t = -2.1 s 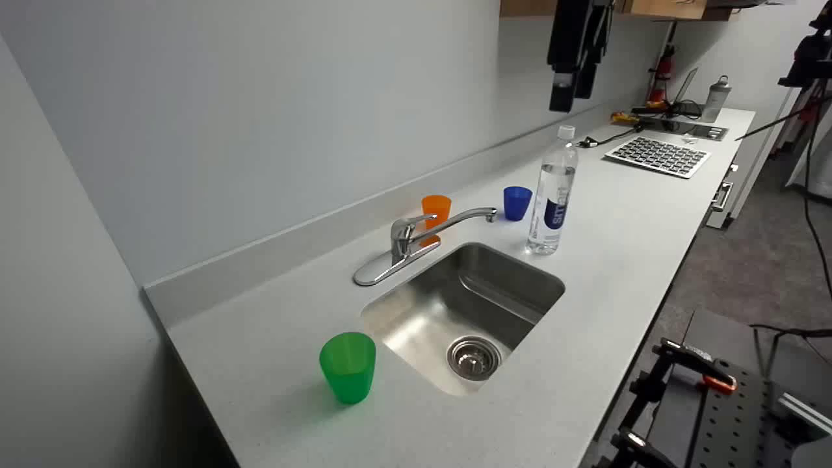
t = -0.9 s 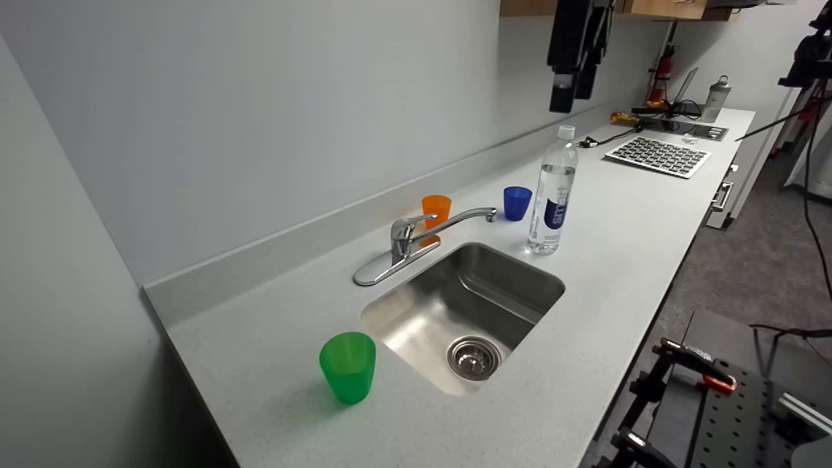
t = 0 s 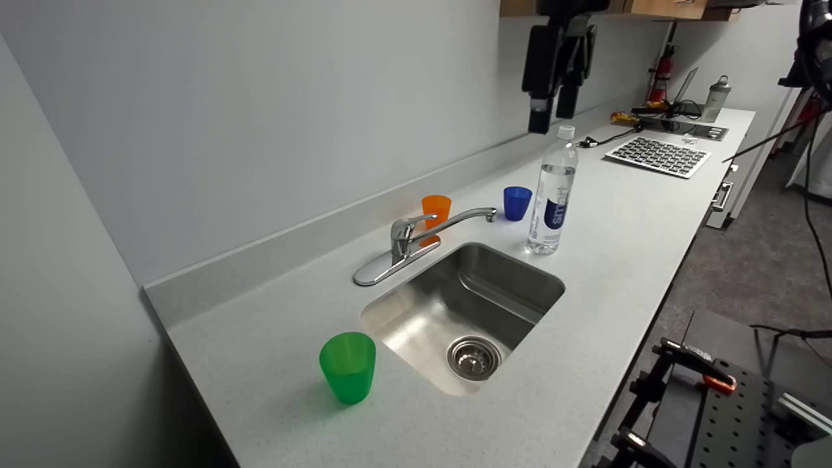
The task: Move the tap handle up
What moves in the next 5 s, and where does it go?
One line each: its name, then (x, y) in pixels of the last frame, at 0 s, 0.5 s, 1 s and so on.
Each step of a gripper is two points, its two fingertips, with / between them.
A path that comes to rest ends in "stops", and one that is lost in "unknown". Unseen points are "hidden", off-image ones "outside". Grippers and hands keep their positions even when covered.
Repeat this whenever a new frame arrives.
gripper: (564, 115)/(540, 130) (524, 147)/(495, 162) (493, 184)/(464, 203) (476, 198)/(445, 220) (476, 199)/(446, 221) (474, 209)/(442, 231) (460, 209)/(428, 229) (452, 203)/(422, 221) (443, 202)/(414, 220) (438, 207)/(410, 223) (429, 216)/(415, 223)

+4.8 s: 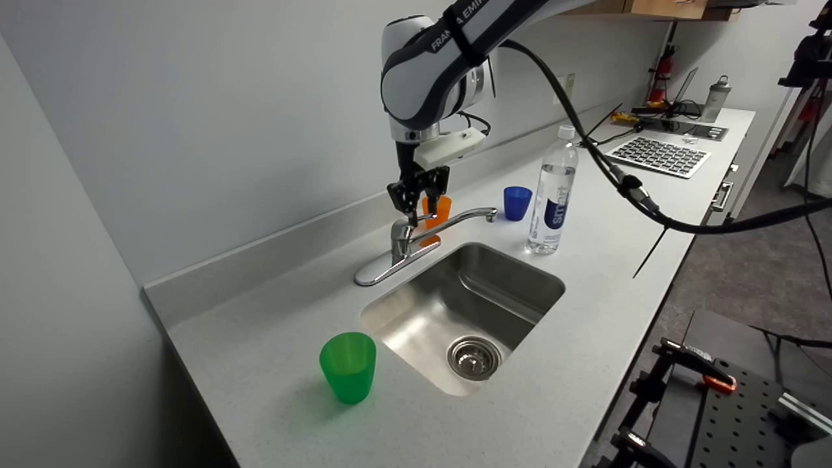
gripper: (432, 214)/(414, 224) (429, 216)/(415, 223) (429, 216)/(415, 223) (430, 212)/(412, 223) (432, 204)/(404, 221) (431, 204)/(405, 222) (425, 203)/(400, 220) (414, 212)/(388, 225) (407, 220)/(383, 227) (404, 224)/(396, 226) (403, 225)/(403, 225)

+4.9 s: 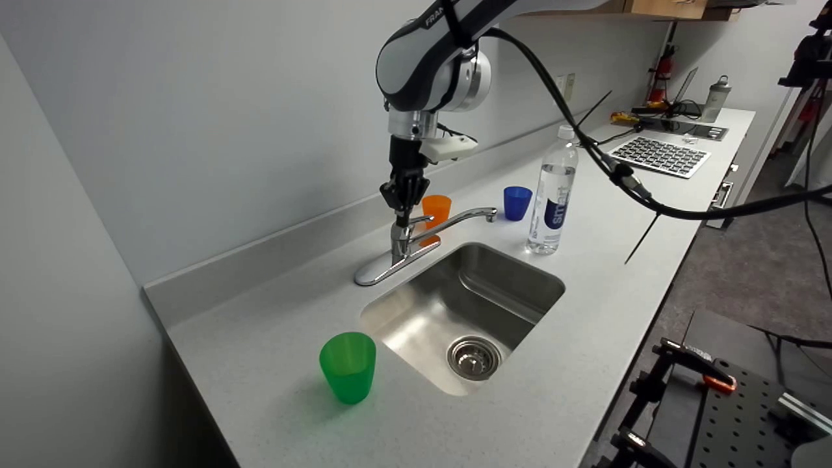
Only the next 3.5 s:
gripper: (403, 225)/(403, 225) (403, 222)/(403, 223) (406, 222)/(406, 222) (420, 222)/(420, 222) (420, 217)/(420, 218) (410, 211)/(410, 211) (400, 209)/(400, 209) (397, 211)/(397, 211)

